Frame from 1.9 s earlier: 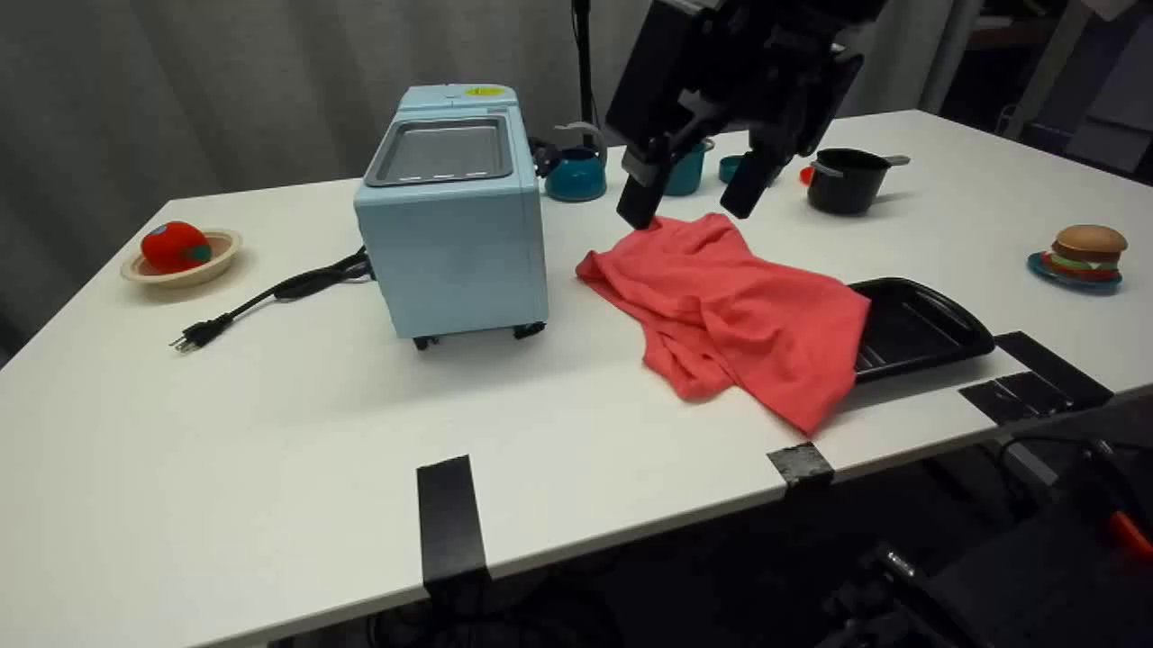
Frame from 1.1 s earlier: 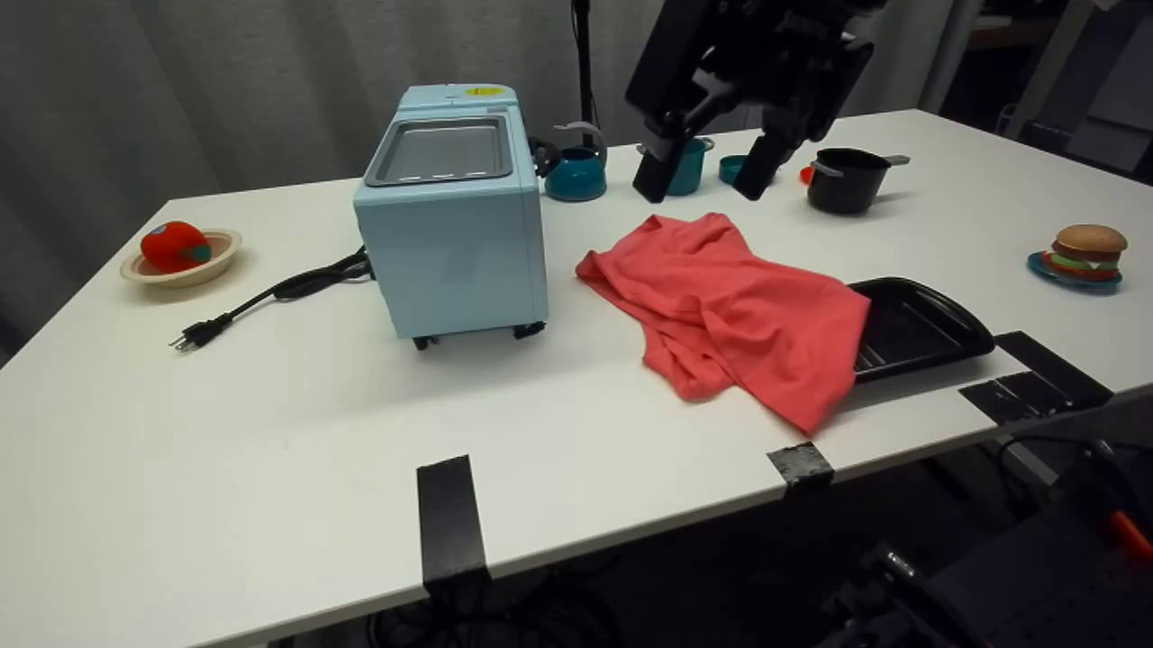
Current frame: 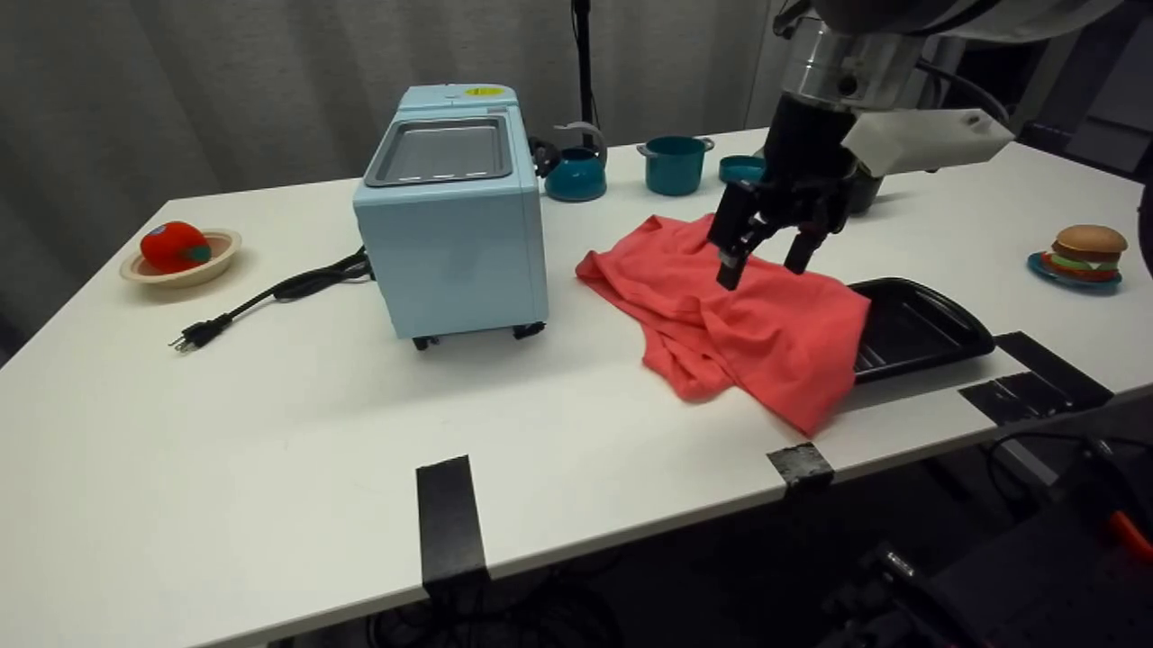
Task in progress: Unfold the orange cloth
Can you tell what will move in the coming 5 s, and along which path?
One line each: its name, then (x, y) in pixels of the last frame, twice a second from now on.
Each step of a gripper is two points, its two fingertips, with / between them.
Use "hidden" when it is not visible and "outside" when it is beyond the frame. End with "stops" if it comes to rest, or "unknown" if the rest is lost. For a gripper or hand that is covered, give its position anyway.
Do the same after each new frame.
orange cloth: (733, 313) (733, 313) (733, 313) (733, 313) (733, 313) (732, 313) (724, 305) (725, 294) (752, 274) (753, 284) (749, 292)
gripper: (791, 270)/(729, 286) (792, 281)/(732, 300) (815, 290)/(766, 326) (800, 308)/(754, 345) (789, 337)/(757, 360) (772, 352)/(769, 354) (750, 336)/(748, 337) (783, 247)/(781, 247) (887, 173)/(884, 173) (969, 207)/(932, 206) (907, 189)/(835, 189)

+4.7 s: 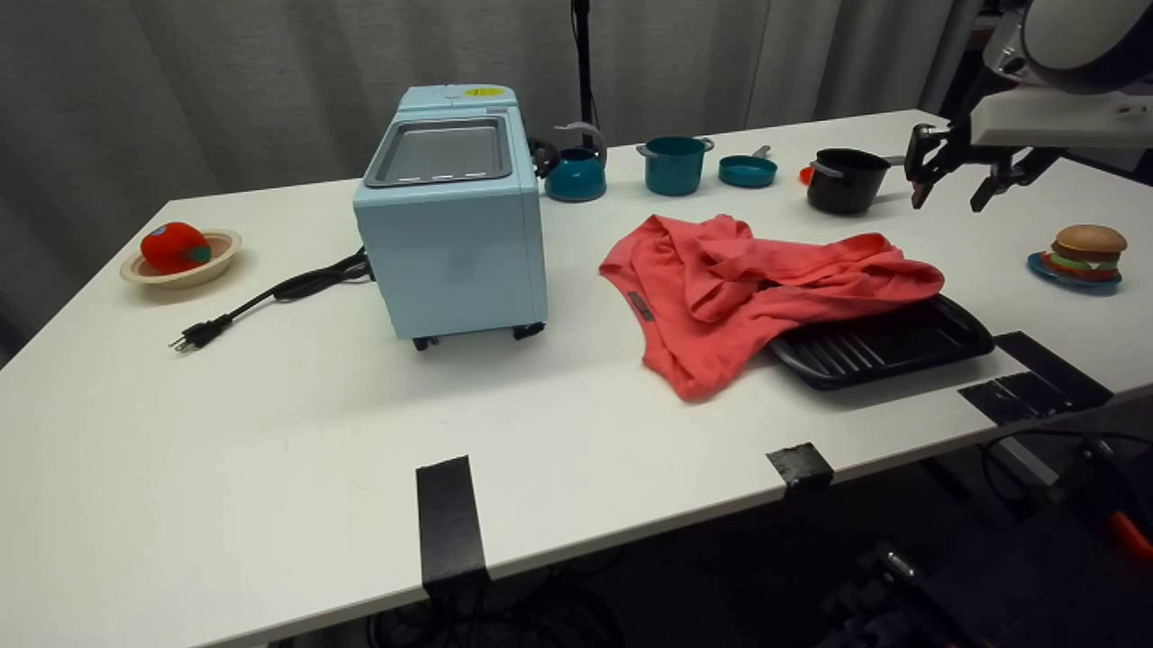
orange cloth: (749, 292) (749, 292) (749, 292) (749, 292) (749, 292) (749, 292) (749, 292) (750, 291) (754, 286) (772, 273) (784, 281)
gripper: (971, 206)/(918, 204) (855, 182)/(786, 185) (780, 176)/(715, 176) (783, 210)/(721, 213) (772, 236)/(713, 241) (766, 252)/(718, 257) (748, 264)/(735, 265) (744, 252)/(742, 252) (773, 203)/(772, 203) (898, 111)/(896, 111) (980, 70)/(939, 77)

